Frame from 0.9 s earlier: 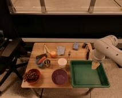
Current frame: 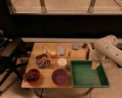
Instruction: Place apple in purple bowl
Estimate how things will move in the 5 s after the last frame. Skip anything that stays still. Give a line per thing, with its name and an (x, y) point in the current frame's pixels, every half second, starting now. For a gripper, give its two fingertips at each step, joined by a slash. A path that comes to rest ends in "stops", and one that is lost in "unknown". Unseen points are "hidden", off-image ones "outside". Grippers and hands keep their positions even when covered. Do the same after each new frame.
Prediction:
robot's right gripper: (94, 69)/(91, 58) (94, 69)/(91, 58) (94, 69)/(91, 58) (93, 68)/(91, 56) (82, 59)/(80, 48) (81, 59)/(79, 48) (77, 57)/(75, 46) (64, 55)/(61, 45) (63, 55)/(59, 45) (60, 52)/(56, 43) (56, 53)/(51, 46)

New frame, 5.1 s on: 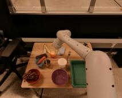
orange-red apple: (53, 54) (53, 54) (53, 55) (54, 55) (53, 50) (52, 54) (53, 58) (54, 58) (56, 63) (59, 69) (59, 73)
robot's right gripper: (56, 54)/(51, 47) (55, 56)/(50, 49) (56, 58)/(51, 52) (55, 55)/(53, 53) (54, 50)/(53, 50) (53, 53)/(53, 53) (54, 58)/(54, 57) (54, 58)/(54, 57) (56, 62)/(56, 62) (59, 70)/(57, 66) (62, 79)/(57, 66)

